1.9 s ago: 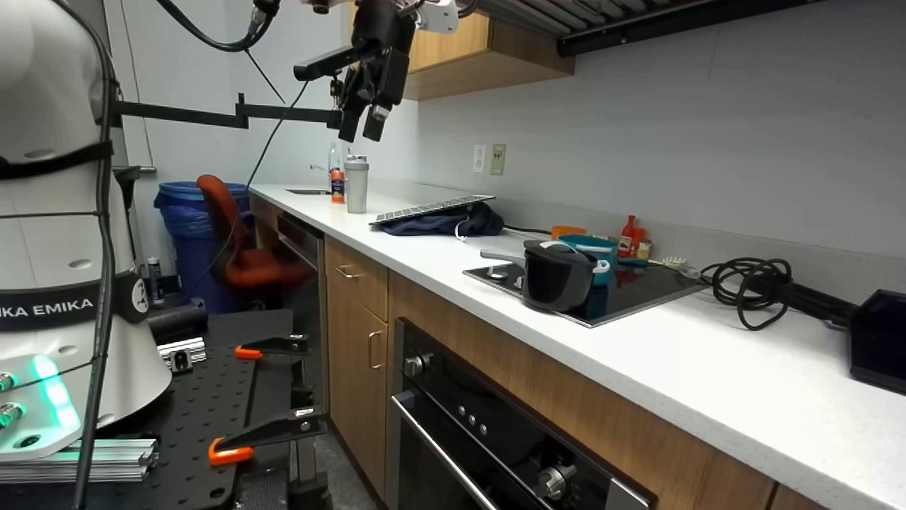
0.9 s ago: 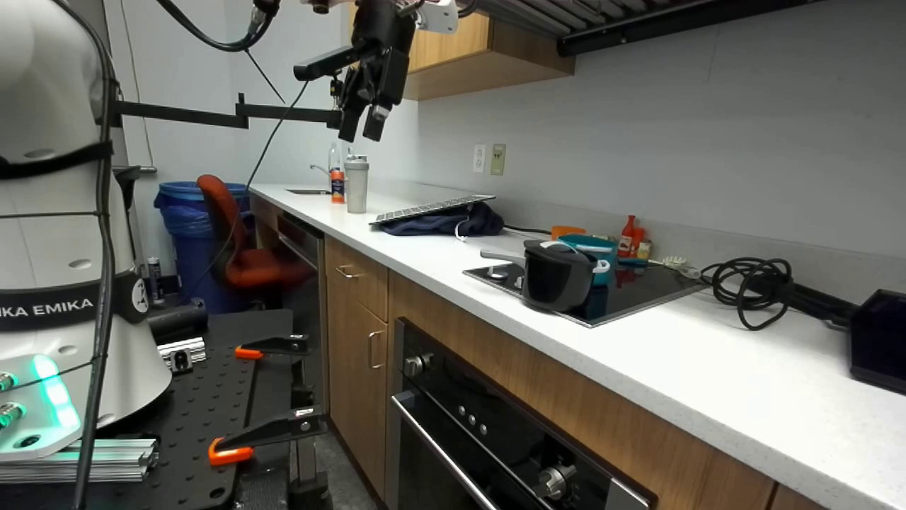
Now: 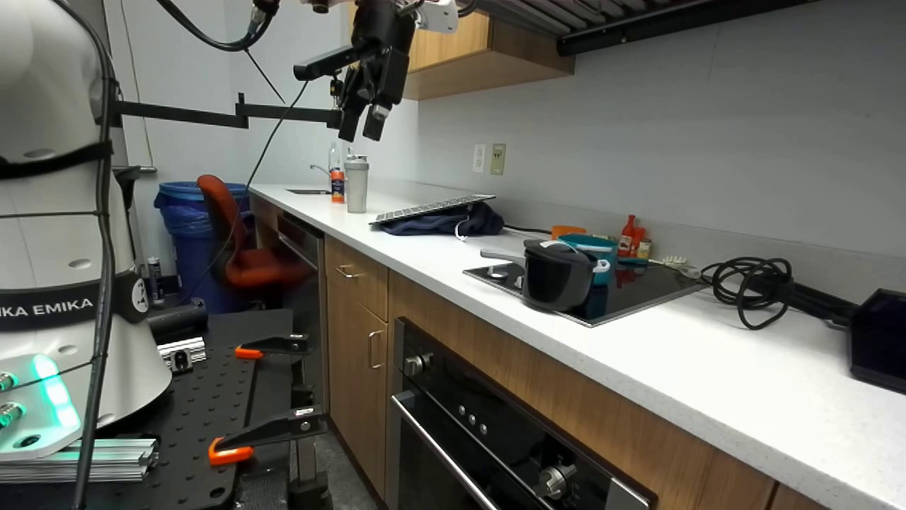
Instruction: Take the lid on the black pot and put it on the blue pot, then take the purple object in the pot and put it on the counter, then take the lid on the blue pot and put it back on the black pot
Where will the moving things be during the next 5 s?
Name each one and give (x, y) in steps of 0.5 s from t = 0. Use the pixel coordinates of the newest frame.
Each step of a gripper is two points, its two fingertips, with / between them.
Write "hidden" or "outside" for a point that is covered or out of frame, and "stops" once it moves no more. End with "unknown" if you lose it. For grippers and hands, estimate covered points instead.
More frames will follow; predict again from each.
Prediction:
gripper: (372, 139)/(348, 141) (372, 140)/(349, 142) (399, 154)/(376, 155) (436, 175)/(414, 172) (473, 176)/(451, 173) (487, 176)/(464, 172) (486, 177)/(463, 174) (498, 177)/(474, 174) (525, 190)/(499, 184) (535, 211)/(508, 203) (554, 216)/(524, 208)

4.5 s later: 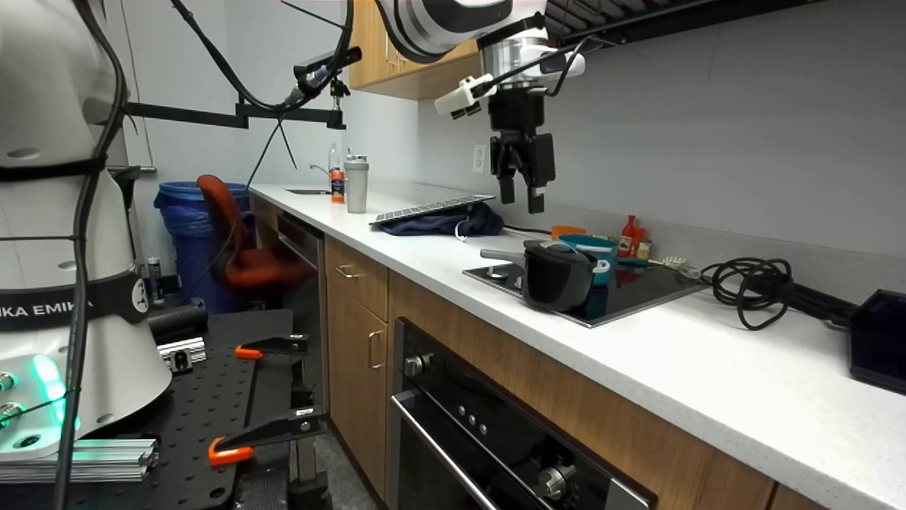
grey pot lid: (559, 251) (559, 251) (559, 251) (559, 251) (559, 251) (563, 253) (565, 250) (575, 227) (587, 207) (596, 200) (597, 208)
gripper: (536, 212)/(509, 203) (555, 216)/(525, 209) (566, 230)/(536, 221) (579, 236)/(548, 226) (579, 246)/(550, 235) (575, 251)/(560, 245) (573, 246)/(568, 244) (580, 223)/(575, 222) (596, 198)/(590, 198) (602, 194)/(596, 194) (603, 202)/(597, 202)

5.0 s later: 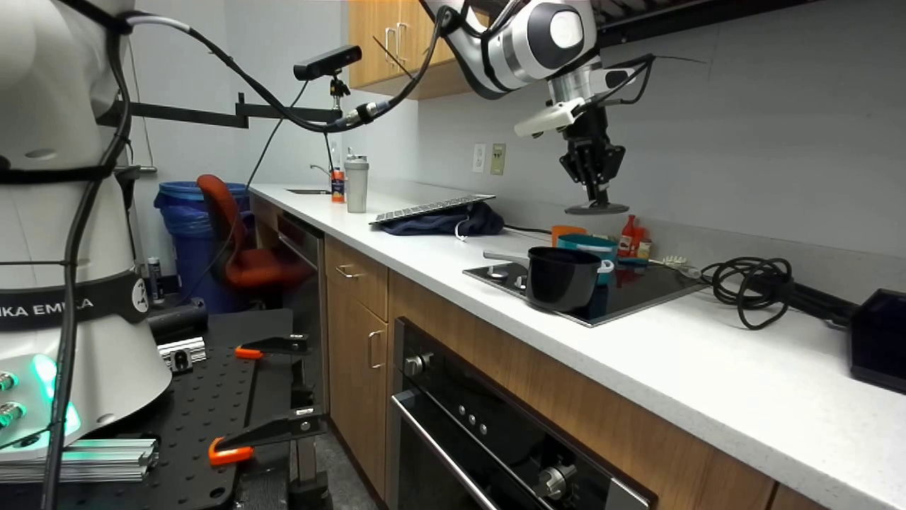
grey pot lid: (597, 208) (596, 219) (594, 226) (591, 233) stops
gripper: (603, 202)/(597, 202) (602, 213)/(597, 212) (599, 222)/(593, 222) (598, 226)/(592, 225) (599, 229)/(594, 228) (604, 229)/(587, 228) (612, 225)/(577, 223) (614, 220)/(579, 218) (608, 221)/(573, 218) (597, 216)/(563, 213) (581, 211)/(550, 209)

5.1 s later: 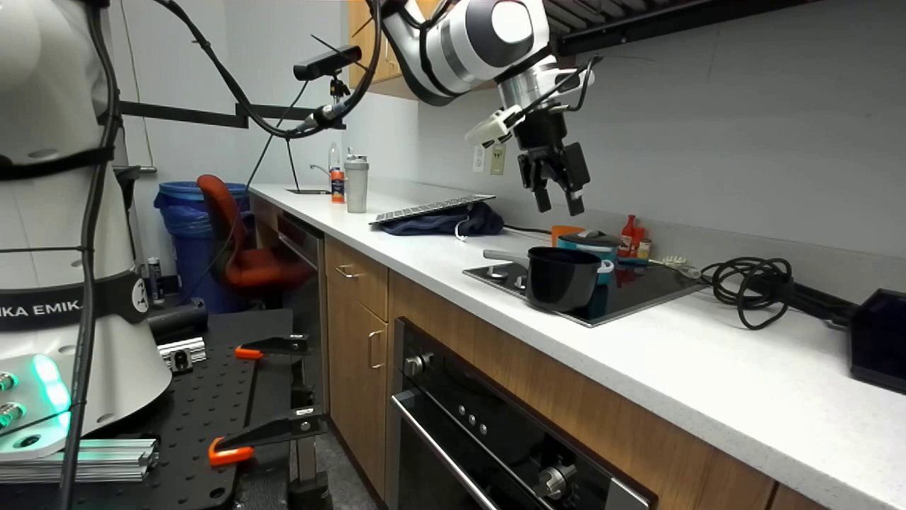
purple plush toy: hidden hidden hidden hidden hidden hidden hidden hidden (580, 241) (578, 206) (559, 195)
gripper: (576, 213)/(547, 211) (570, 228)/(546, 224) (567, 237)/(556, 234) (562, 256)/(549, 250) (573, 263)/(560, 256) (578, 271)/(564, 263) (575, 273)/(569, 270) (578, 264)/(577, 264) (587, 223)/(587, 223) (586, 186)/(585, 186) (563, 174)/(562, 174)

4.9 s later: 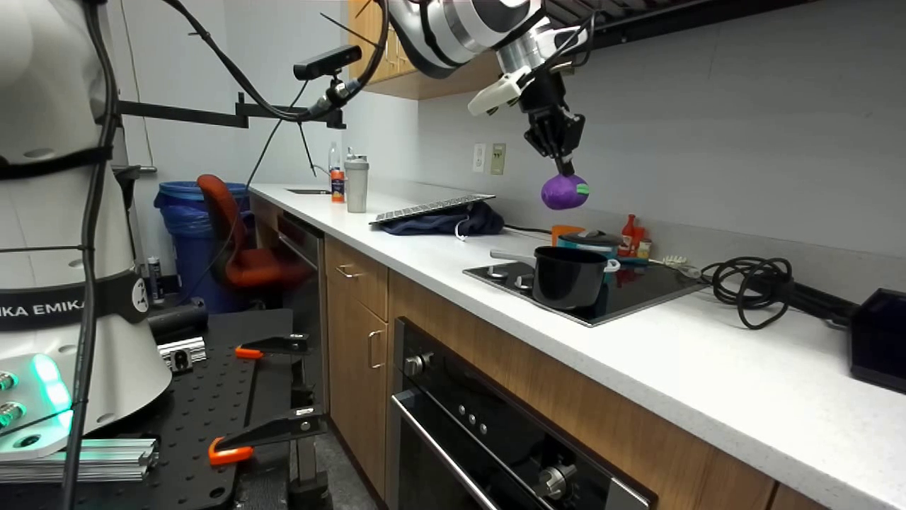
purple plush toy: (565, 193) (545, 201) (536, 209) (533, 231) (532, 259) stops
gripper: (569, 175)/(568, 175) (547, 182)/(547, 182) (539, 195)/(538, 195) (542, 200)/(532, 202) (556, 196)/(528, 200) (577, 192)/(543, 197) (592, 201)/(557, 204) (599, 208)/(563, 210) (608, 216)/(574, 216) (615, 227)/(582, 225) (613, 234)/(590, 231)

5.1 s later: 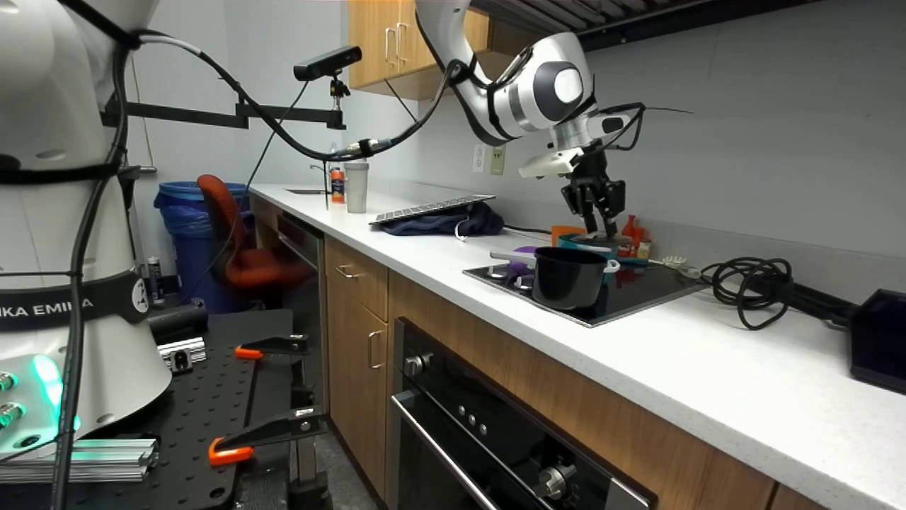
grey pot lid: (595, 238) (601, 238) (607, 238) (602, 232) (595, 233) (593, 242) (586, 248) (576, 250) stops
gripper: (612, 233)/(594, 231) (610, 231)/(604, 231) (617, 231)/(611, 231) (615, 223)/(610, 223) (602, 226)/(597, 225) (605, 235)/(601, 234) (594, 241)/(590, 240) (586, 244)/(582, 243) (589, 244)/(573, 239) (590, 237)/(568, 231) (577, 224)/(556, 220)

